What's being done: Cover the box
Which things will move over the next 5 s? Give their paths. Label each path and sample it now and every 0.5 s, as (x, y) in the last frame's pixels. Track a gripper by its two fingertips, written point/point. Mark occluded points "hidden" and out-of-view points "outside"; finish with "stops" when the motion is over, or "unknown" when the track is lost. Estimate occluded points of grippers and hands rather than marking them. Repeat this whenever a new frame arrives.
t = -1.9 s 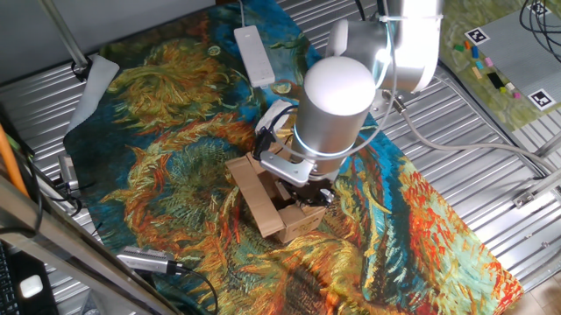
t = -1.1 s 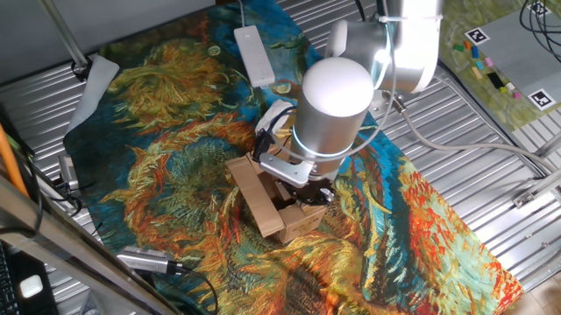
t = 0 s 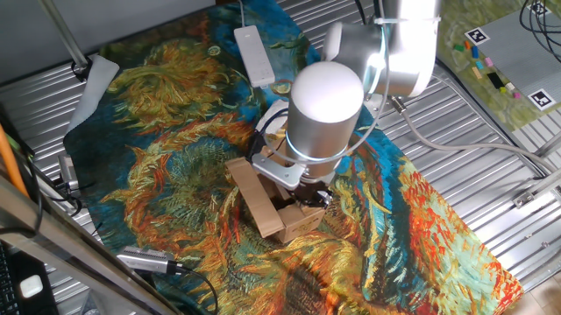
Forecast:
gripper: (302, 203)/(302, 203) (302, 203)/(302, 203) (301, 204)/(301, 204) (301, 203)/(301, 203) (295, 200)/(295, 200) (262, 210)/(262, 210) (232, 222)/(232, 222) (237, 220)/(237, 220) (254, 211)/(254, 211) (264, 204)/(264, 204) (278, 201)/(278, 201)

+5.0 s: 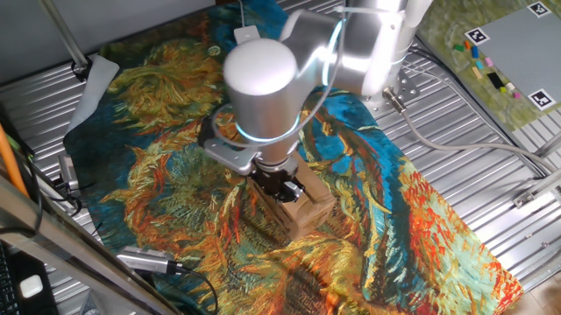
gripper: (277, 201)/(277, 201) (280, 200)/(280, 200) (284, 197)/(284, 197) (291, 199)/(291, 199) stops

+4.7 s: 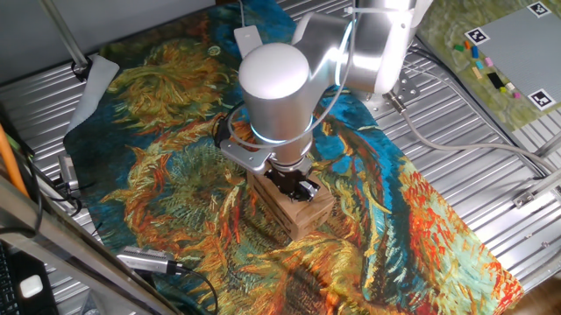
gripper: (294, 199)/(294, 199) (294, 200)/(294, 200) (294, 198)/(294, 198) (298, 189)/(298, 189) (305, 190)/(305, 190) (310, 193)/(310, 193) (311, 191)/(311, 191) (305, 191)/(305, 191) (302, 195)/(302, 195) (304, 196)/(304, 196) (305, 201)/(305, 201)

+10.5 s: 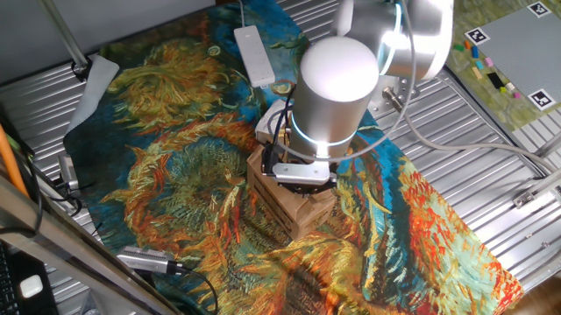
gripper: (302, 195)/(302, 195) (304, 197)/(304, 197) (304, 198)/(304, 198) (304, 198)/(304, 198) (303, 201)/(303, 201) (301, 204)/(301, 204) (304, 197)/(304, 197) (303, 195)/(303, 195) (305, 195)/(301, 195) (315, 193)/(294, 198) (319, 195)/(287, 201)

